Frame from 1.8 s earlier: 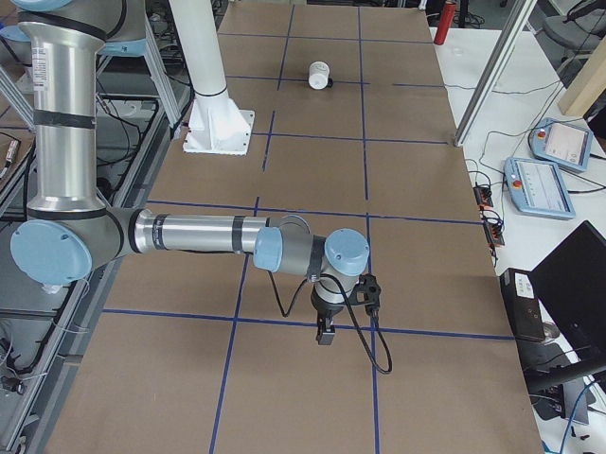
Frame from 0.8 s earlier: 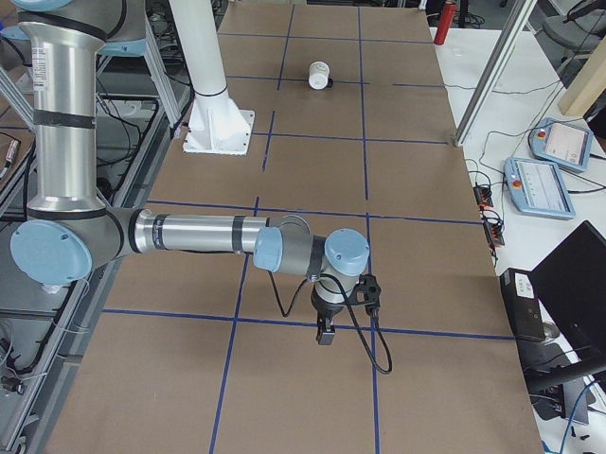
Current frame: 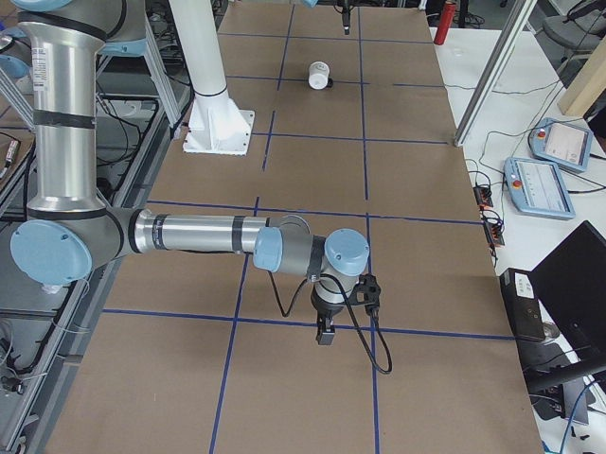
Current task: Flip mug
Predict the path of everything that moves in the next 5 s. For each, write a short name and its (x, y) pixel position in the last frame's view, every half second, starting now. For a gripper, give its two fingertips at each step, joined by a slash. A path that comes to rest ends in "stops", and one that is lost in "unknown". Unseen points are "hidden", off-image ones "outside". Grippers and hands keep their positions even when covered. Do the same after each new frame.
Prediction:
white mug: (319, 76) (319, 76) (319, 76) (319, 76) (319, 76) (318, 76) (316, 76) (323, 81) (333, 89) (342, 102) (343, 118)
right gripper: (347, 34)/(347, 30) (340, 42)/(340, 38) (332, 50)/(333, 46) (325, 58)/(326, 54) (323, 61)/(323, 57) (319, 66)/(319, 63) (315, 71)/(315, 68) (323, 77)/(323, 74) (337, 85)/(336, 82) (349, 101)/(348, 99) (351, 122)/(348, 120)

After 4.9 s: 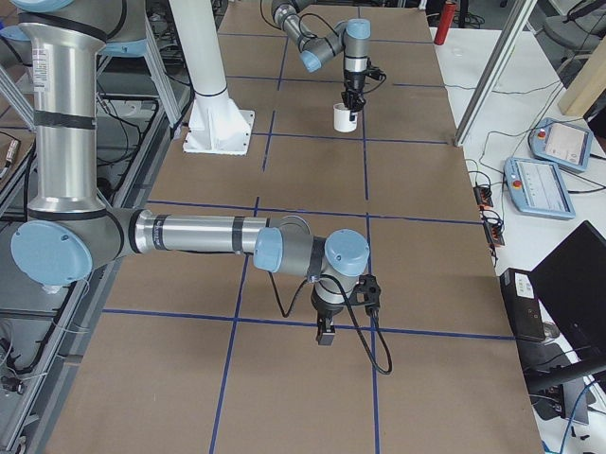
white mug: (345, 117) (335, 122) (327, 126) stops
right gripper: (353, 120)/(350, 118) (343, 127)/(340, 124) (333, 132)/(331, 130) (334, 135)/(328, 127) (338, 110)/(334, 102) (344, 74)/(342, 68) (349, 39)/(349, 35) outside outside outside outside

